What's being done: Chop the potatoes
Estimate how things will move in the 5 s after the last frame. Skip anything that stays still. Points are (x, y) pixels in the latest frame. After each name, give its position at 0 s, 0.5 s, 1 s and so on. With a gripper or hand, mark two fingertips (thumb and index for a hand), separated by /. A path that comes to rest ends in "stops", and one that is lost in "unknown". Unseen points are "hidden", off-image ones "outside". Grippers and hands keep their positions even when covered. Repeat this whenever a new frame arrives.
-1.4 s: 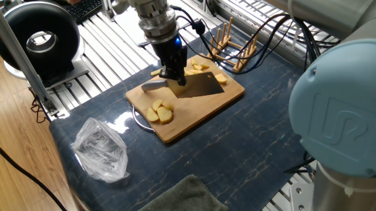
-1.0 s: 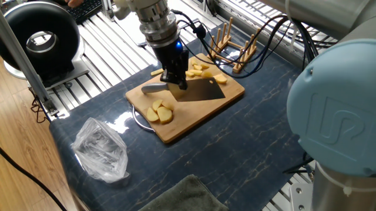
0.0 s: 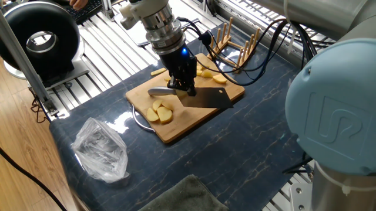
steel cleaver: (197, 97) (179, 89) (162, 81) (149, 76) (141, 69) (137, 68) (136, 69) (135, 68) (138, 64) (144, 58) (150, 51)
thick potato chunk: (169, 79) hidden hidden hidden (174, 84) (172, 83) stops
half-round potato slice: (168, 79) hidden hidden hidden (173, 85) (171, 84) stops
hand on the right: (71, 4)/(76, 9) (92, 19)/(99, 26) (113, 34)/(121, 43) (132, 49)/(141, 58) (163, 77)/(171, 81) (165, 78)/(175, 86) (160, 75)/(172, 87) (160, 74)/(174, 85) (109, 40)/(118, 43) outside outside
gripper: (198, 95)/(199, 94) (198, 95)/(198, 95) (174, 81)/(175, 81) (149, 74)/(149, 74) (140, 67)/(140, 66) (136, 67)/(136, 66) (135, 66)/(135, 66) (135, 66)/(135, 66) (136, 63)/(137, 63) (144, 50)/(144, 50) (149, 43)/(149, 43)

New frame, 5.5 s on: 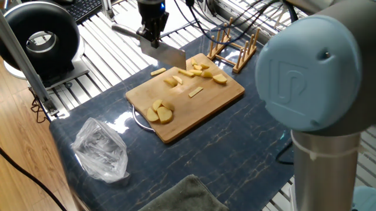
steel cleaver: (156, 49) (160, 58) (165, 60) (168, 64) (167, 66) (166, 67) stops
gripper: (155, 47)/(155, 47) (158, 56)/(158, 56) (162, 57)/(162, 57) (166, 61)/(167, 61) (168, 64)/(168, 63) (165, 65)/(165, 65) (164, 65)/(164, 65) stops

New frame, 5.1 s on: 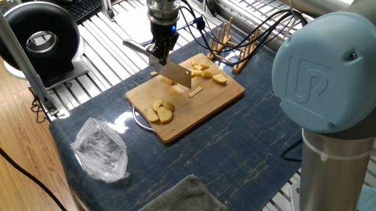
half-round potato slice: (167, 82) (167, 82) (167, 81) (167, 81) (168, 79) (170, 76) (172, 72) (172, 72) (170, 73) stops
gripper: (162, 64)/(163, 64) (162, 65)/(162, 64) (164, 67)/(164, 67) (167, 69)/(167, 68) (171, 65)/(172, 65) (170, 59)/(170, 59) (169, 57)/(169, 57) (167, 58)/(167, 58) (166, 60)/(166, 59) stops

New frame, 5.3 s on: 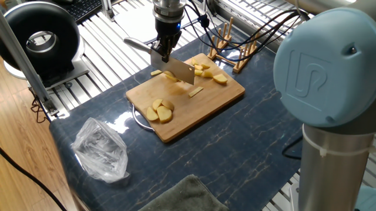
steel cleaver: (165, 63) (166, 63) (166, 62) (167, 63) (166, 65) (167, 65) (169, 66) (171, 66) (174, 62) (171, 60) (168, 59)
thick potato chunk: (170, 77) (170, 77) (170, 77) (170, 76) (170, 76) (171, 75) (172, 75) (173, 74) (177, 73) stops
half-round potato slice: (169, 74) (169, 74) (170, 74) (170, 74) (169, 74) (170, 74) (172, 74) (173, 74) (176, 70) (174, 68) (170, 67)
gripper: (166, 61)/(166, 61) (166, 61)/(167, 61) (167, 60)/(167, 60) (166, 61)/(166, 61) (165, 63)/(165, 63) (169, 63)/(169, 63) (175, 63)/(175, 63) (175, 65)/(175, 65) (175, 59)/(175, 59) (169, 55)/(169, 55) (165, 56)/(165, 56)

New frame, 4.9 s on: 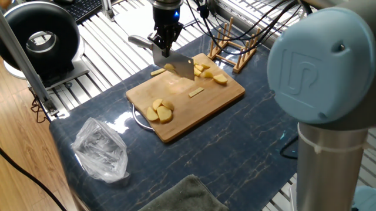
steel cleaver: (167, 59) (168, 58) (168, 54) (168, 47) (166, 50) (169, 53) (166, 51) (161, 46) (158, 46) (156, 47) (154, 47)
half-round potato slice: (170, 67) (171, 66) (171, 62) (172, 56) (169, 59) (173, 61) (170, 59) (164, 55) (161, 55) (159, 56) (157, 56)
hand on the left: outside outside outside outside outside outside (75, 3)/(82, 5) (75, 12)/(84, 14) outside outside outside
gripper: (165, 56)/(165, 56) (165, 56)/(165, 56) (166, 49)/(166, 49) (166, 44)/(166, 44) (163, 47)/(164, 47) (167, 49)/(167, 49) (166, 47)/(166, 47) (159, 44)/(159, 43) (157, 42)/(157, 42) (156, 43)/(156, 43) (153, 43)/(153, 43)

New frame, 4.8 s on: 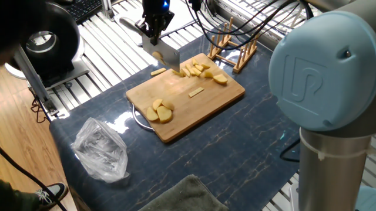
steel cleaver: (155, 47) (152, 47) (148, 47) stops
half-round potato slice: (158, 56) (155, 55) (151, 56) stops
hand on the left: outside outside outside outside (19, 182)/(32, 177) (17, 195)/(33, 194) (27, 185)/(40, 187) (52, 146)/(58, 151) (57, 136)/(60, 143) stops
hand on the right: outside outside outside outside outside (81, 186)/(89, 186) (90, 183)/(97, 184) (113, 177)/(119, 178) (120, 174)/(125, 177) stops
gripper: (154, 44)/(154, 44) (151, 43)/(152, 43) (146, 44)/(146, 44) stops

